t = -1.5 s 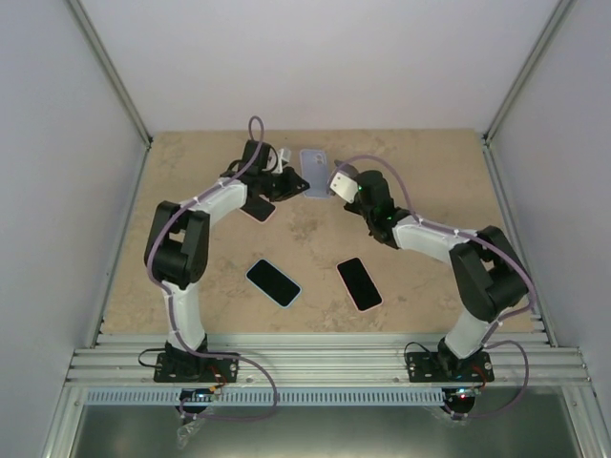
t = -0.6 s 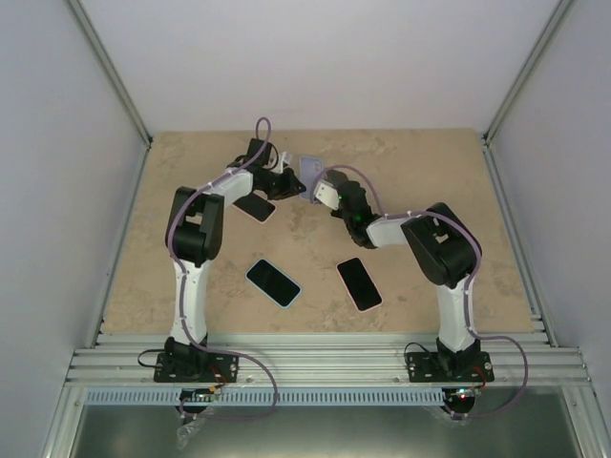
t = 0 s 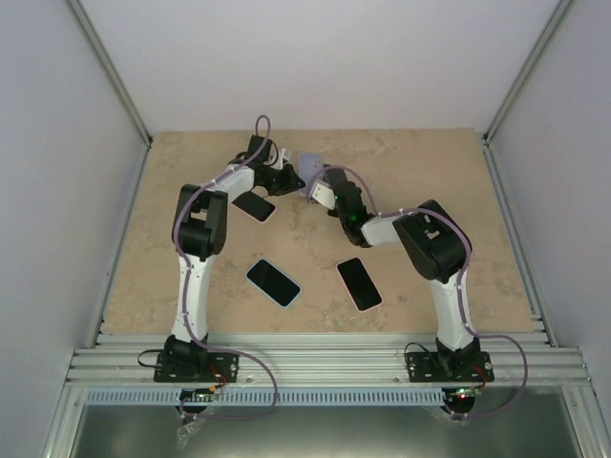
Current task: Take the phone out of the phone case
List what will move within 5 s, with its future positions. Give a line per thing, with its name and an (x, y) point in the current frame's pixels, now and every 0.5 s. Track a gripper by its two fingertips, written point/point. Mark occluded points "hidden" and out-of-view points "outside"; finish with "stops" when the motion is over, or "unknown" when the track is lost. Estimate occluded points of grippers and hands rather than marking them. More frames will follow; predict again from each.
robot's left gripper: (301, 186)/(303, 185) (299, 186)/(301, 185) (299, 186)/(301, 185) (299, 186)/(301, 185) (298, 186)/(300, 185) (299, 196)/(301, 195) (302, 193)/(304, 192) (302, 195)/(306, 192) (292, 189)/(313, 181) (267, 156)/(296, 151) (222, 163)/(253, 154)
robot's right gripper: (336, 188)/(338, 184) (335, 195)/(339, 186) (333, 200)/(338, 187) (325, 201)/(333, 179) (320, 206)/(331, 176) (332, 187)/(354, 166) (334, 195)/(356, 184) (335, 194)/(357, 183) (337, 190)/(359, 178) (339, 178)/(362, 163) (295, 189)/(316, 165)

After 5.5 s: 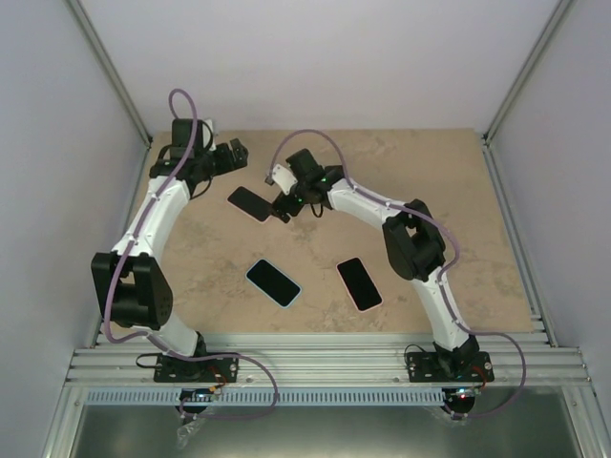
phone in pink case: (252, 204) (252, 204) (257, 209) (262, 214) (267, 218) (267, 217) (264, 212) (256, 206) (252, 204) (252, 201) (270, 198)
robot's left gripper: (216, 162)/(246, 152) (212, 162)/(241, 149) (212, 162)/(241, 148) (210, 162)/(238, 148) (211, 168)/(239, 153) (212, 211)/(234, 192) (227, 216)/(240, 194) (233, 213)/(240, 194) (237, 201)/(239, 197) (237, 192)/(238, 190) (255, 177)/(257, 176)
robot's right gripper: (270, 214)/(287, 190) (264, 227)/(281, 204) (256, 226)/(272, 202) (252, 219)/(265, 201) (268, 232)/(281, 212) (270, 230)/(285, 212) (267, 226)/(281, 210) (260, 220)/(274, 204) (254, 220)/(268, 203) (261, 217)/(277, 192) (298, 204)/(311, 175)

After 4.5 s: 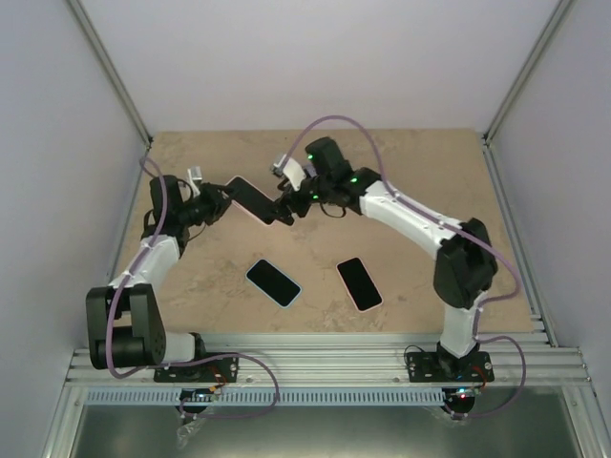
phone in pink case: (252, 200) (271, 198) (291, 195) (304, 194) (307, 195) (313, 216) (316, 235) (313, 247) (313, 254) (311, 188) (304, 138)
robot's left gripper: (237, 191)/(238, 189) (260, 174)/(261, 174) (293, 178)/(294, 180) (291, 170)/(291, 171) (290, 176)/(291, 179) (274, 177)/(284, 205) (287, 212)/(288, 238) (298, 230)/(297, 249) (300, 245)/(299, 248) (292, 184)/(292, 186) (284, 148)/(284, 149)
robot's right gripper: (264, 214)/(279, 188) (301, 205)/(314, 176) (335, 222)/(341, 193) (325, 222)/(324, 209) (321, 215)/(321, 213) (335, 231)/(335, 228) (336, 257)/(336, 253) (335, 265)/(335, 261) (334, 259)/(335, 253) (358, 179)/(371, 149) (364, 143)/(370, 136)

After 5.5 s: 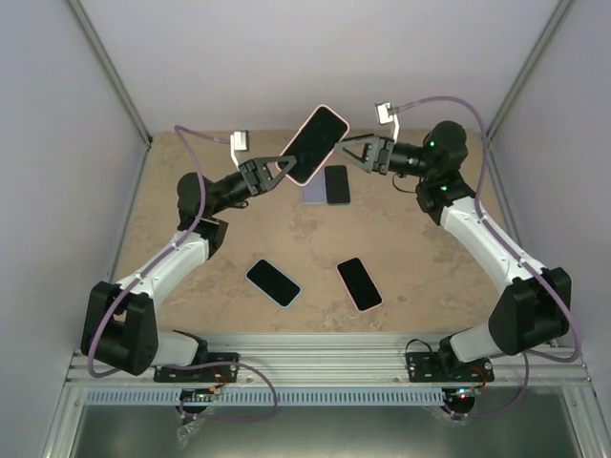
phone in pink case: (313, 145) (312, 143) (315, 146) (325, 157) (337, 181) (332, 199) (328, 204) (329, 201) (332, 195) (335, 190) (337, 191)
robot's left gripper: (295, 159)/(295, 159) (295, 158)/(295, 158) (295, 158)/(295, 158) (301, 172)/(302, 176) (301, 195)/(300, 206) (311, 198)/(312, 207) (315, 202)/(316, 205) (317, 200)/(317, 201) (315, 191)/(315, 193) (308, 212)/(309, 218) (309, 217)/(309, 223)
robot's right gripper: (336, 147)/(336, 144) (324, 150)/(324, 151) (318, 149)/(318, 150) (334, 156)/(334, 156) (346, 187)/(345, 185) (339, 205)/(338, 204) (334, 210)/(334, 209) (331, 201)/(330, 197) (330, 197)/(330, 196) (340, 196)/(339, 195) (342, 196)/(341, 194)

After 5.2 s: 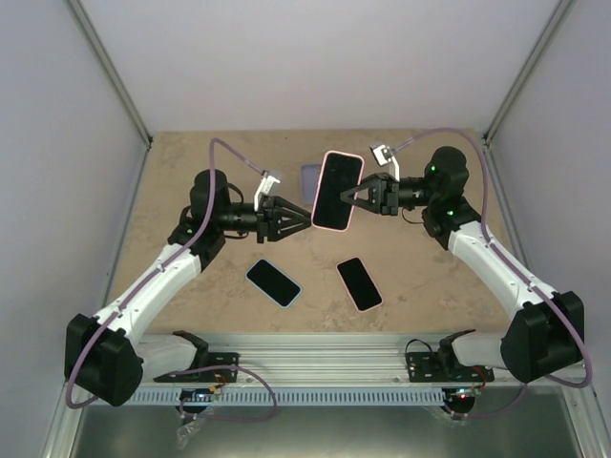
phone in pink case: (338, 191) (339, 190) (340, 190) (340, 189) (334, 194) (329, 197) (325, 195) (320, 180) (311, 177) stops
robot's left gripper: (310, 217)/(310, 223) (312, 217)/(312, 221) (313, 216)/(313, 219) (313, 215)/(314, 217) (314, 218)/(315, 221) (315, 220)/(314, 224) (313, 219)/(312, 221) (309, 205)/(310, 205) (304, 201)/(305, 200) stops
robot's right gripper: (342, 196)/(341, 194) (342, 195)/(341, 194) (343, 195)/(343, 194) (343, 195)/(342, 194) (337, 201)/(336, 199) (333, 205)/(332, 203) (329, 201)/(328, 200) (336, 189)/(339, 181) (329, 176)/(349, 149) (306, 199)/(325, 162) (303, 202)/(317, 168)

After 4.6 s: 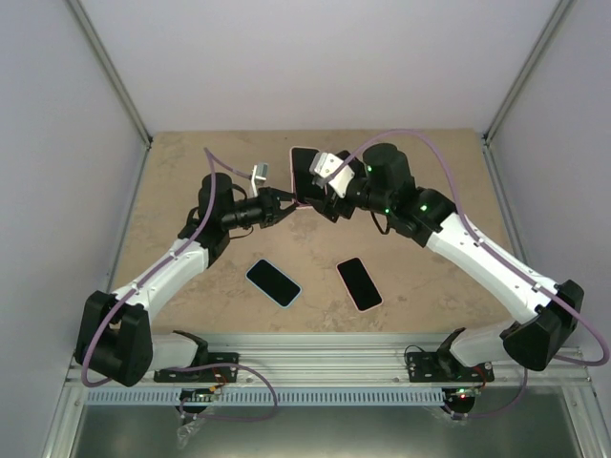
robot's right gripper: (306, 200)/(323, 163) (303, 201)/(316, 168) (303, 202)/(312, 177) (303, 207)/(311, 182) (303, 205)/(310, 183) (300, 204)/(306, 184) stops

